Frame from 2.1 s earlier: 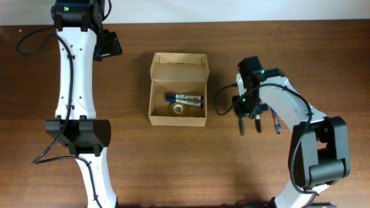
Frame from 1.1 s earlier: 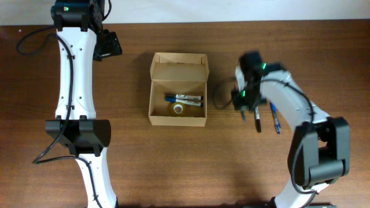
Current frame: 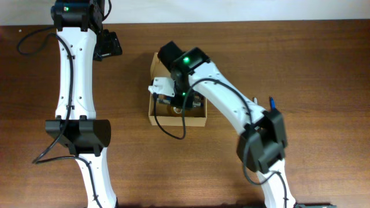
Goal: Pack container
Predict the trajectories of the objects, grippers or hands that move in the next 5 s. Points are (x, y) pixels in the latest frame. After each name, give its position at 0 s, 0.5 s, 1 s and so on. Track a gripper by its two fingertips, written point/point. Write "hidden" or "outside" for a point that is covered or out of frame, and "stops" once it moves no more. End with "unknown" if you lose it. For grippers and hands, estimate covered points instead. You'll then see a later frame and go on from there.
black pen: (175, 103) hidden (171, 114) stops
grey marker with black cap: (257, 114) (257, 114) (257, 114) (257, 114) (257, 114) (257, 114) hidden hidden (175, 100) hidden (181, 109)
robot's right gripper: (179, 105)/(179, 104) (179, 115)/(181, 107) (193, 76)/(203, 61) (268, 77)/(284, 74) (252, 110)/(266, 110) (252, 117)/(264, 117) (257, 120)/(257, 120) (239, 62)/(240, 62) (182, 94)/(182, 93) (183, 112)/(183, 111) (181, 111)/(184, 102)

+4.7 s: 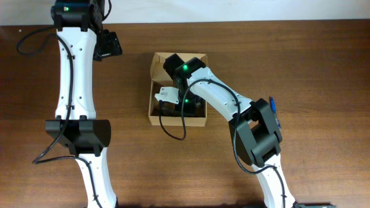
blue pen: (275, 115) (275, 115) (275, 115) (275, 115) (275, 115) (276, 115) (273, 98) (230, 75) (173, 93) (178, 101) (182, 102)
robot's right gripper: (183, 116)/(184, 111) (180, 88)/(186, 77) (275, 46)/(294, 39) (275, 99)/(290, 98) (270, 102)/(282, 100) (270, 115)/(278, 114) (273, 112)/(273, 112) (222, 50)/(223, 50) (169, 92)/(169, 92) (177, 101)/(177, 100) (178, 103)/(179, 98)

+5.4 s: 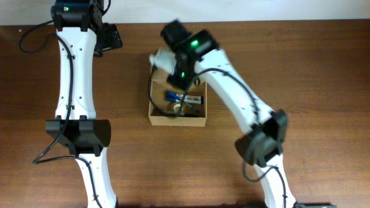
cardboard box with hinged lid: (179, 89) (179, 89) (179, 89) (179, 89) (179, 89) (179, 89) (178, 86) (176, 82) (179, 86) (178, 95) (177, 102)
robot's left gripper: (81, 54)/(112, 45) (108, 44)/(118, 41) (121, 67)/(126, 62) (140, 74)/(142, 72) (148, 77)/(148, 77) (151, 72)/(151, 72) (155, 66)/(155, 66) (157, 59)/(157, 59) (158, 46)/(158, 46) (163, 42)/(163, 42) (151, 36)/(151, 36)
robot's right gripper: (175, 85)/(179, 77) (262, 27)/(262, 27) (249, 56)/(249, 56) (218, 78)/(218, 78) (213, 77)/(213, 77) (207, 78)/(207, 78) (202, 67)/(202, 67) (199, 63)/(199, 63) (203, 55)/(203, 55) (205, 66)/(205, 66) (204, 79)/(204, 79)

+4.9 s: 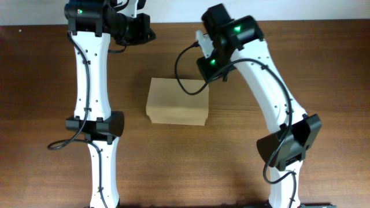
robot's left gripper: (154, 35)/(154, 35) (153, 61)/(153, 61) (154, 86)/(154, 86) (155, 95)/(155, 95) (142, 69)/(142, 69) (99, 48)/(102, 47) (89, 53)/(95, 51) (53, 28)/(68, 27) (34, 27)/(75, 23) stops
robot's right gripper: (207, 77)/(207, 77) (202, 84)/(202, 84) (202, 94)/(202, 94) (201, 102)/(201, 102) (221, 66)/(221, 66) (277, 48)/(278, 48) (288, 52)/(288, 52) (333, 4)/(334, 4) (315, 4)/(355, 3) (312, 12)/(350, 12) (308, 22)/(346, 23)

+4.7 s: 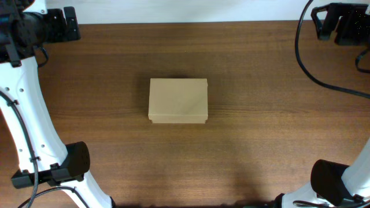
robot's left gripper: (34, 27)/(75, 23) (34, 27)/(75, 23) (34, 27)/(75, 23) (34, 27)/(75, 23) (34, 27)/(75, 23) (34, 27)/(75, 23) (34, 27)/(75, 23) (34, 27)/(75, 23) (34, 27)/(75, 23) (37, 37)/(77, 33) (31, 58)/(75, 53)
robot's right gripper: (311, 13)/(350, 13) (310, 19)/(348, 20) (327, 40)/outside (276, 118)/(312, 113) (262, 128)/(295, 121) (255, 133)/(285, 126) (251, 137)/(278, 130) stops

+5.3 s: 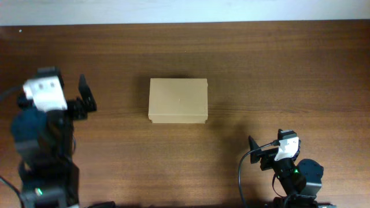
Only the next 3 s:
robot's left gripper: (40, 84)/(82, 78) (66, 116)/(104, 111) (76, 124)/(112, 120) (83, 127)/(116, 124) (86, 131)/(119, 128) stops

